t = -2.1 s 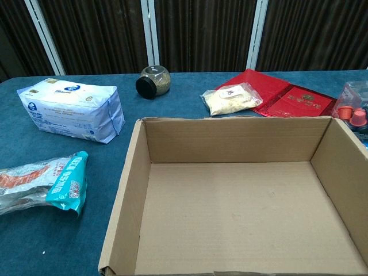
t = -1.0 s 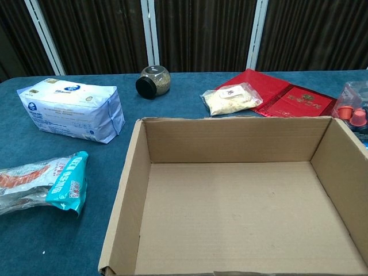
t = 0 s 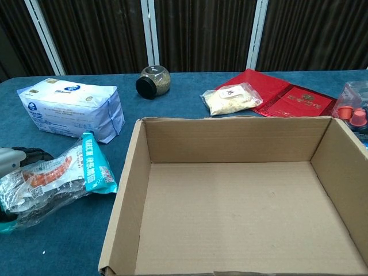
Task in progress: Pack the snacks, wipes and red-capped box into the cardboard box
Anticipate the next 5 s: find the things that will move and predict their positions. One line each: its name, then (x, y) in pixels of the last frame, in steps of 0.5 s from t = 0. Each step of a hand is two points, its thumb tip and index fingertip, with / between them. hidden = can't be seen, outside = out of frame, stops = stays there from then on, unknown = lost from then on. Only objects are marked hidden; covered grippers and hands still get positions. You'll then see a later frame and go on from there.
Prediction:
teal and clear snack bag: (56, 182) (61, 166) (61, 106) (87, 48) (183, 125) (214, 162) (217, 168) stops
lavender wipes pack: (72, 110) (72, 110) (72, 110) (72, 110) (72, 110) (72, 110) (72, 110) (72, 110) (73, 110) (80, 95) (129, 42)
open cardboard box: (241, 198) (241, 198) (249, 193) stops
left robot hand: (16, 217)/(54, 160) (28, 195)/(56, 141) (15, 139)/(42, 71) (44, 75)/(76, 2) (139, 120)/(184, 25) (109, 104)/(150, 14) (39, 98)/(75, 33) (40, 108)/(71, 57) (63, 115)/(85, 73) (83, 107)/(98, 68) (123, 60)/(135, 6)

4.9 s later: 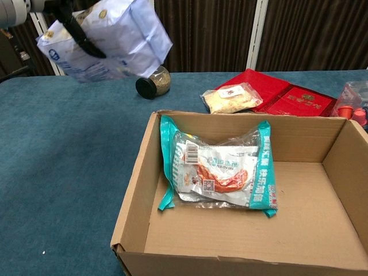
lavender wipes pack: (107, 39) (216, 53) (246, 122) (275, 200) (268, 206) (257, 216) stops
clear box of red capsules: (357, 110) (357, 110) (357, 110) (357, 110) (357, 110) (357, 110) (357, 110) (356, 108) (354, 103) (349, 47) (320, 49)
left robot hand: (105, 56)/(115, 6) (198, 73)/(216, 6) (197, 107)/(245, 29) (152, 85)/(184, 0) outside outside outside outside outside outside outside
right robot hand: outside outside outside outside outside outside outside outside (356, 106)/(359, 75) (361, 48)/(357, 15) (338, 49)/(329, 12)

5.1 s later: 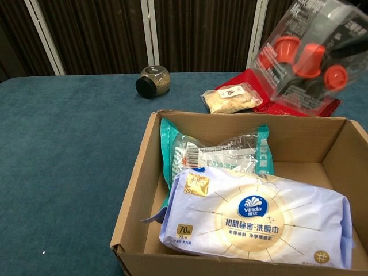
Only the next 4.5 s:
clear box of red capsules: (313, 53) (314, 143) (315, 163) stops
blue and red snack bag: hidden hidden hidden hidden hidden hidden hidden (365, 40) (348, 37) (290, 129)
right robot hand: (332, 53)/(322, 14) (325, 82)/(297, 23) outside outside (359, 118)/(367, 81) outside outside outside (365, 71)/(351, 17) (325, 113)/(290, 47)

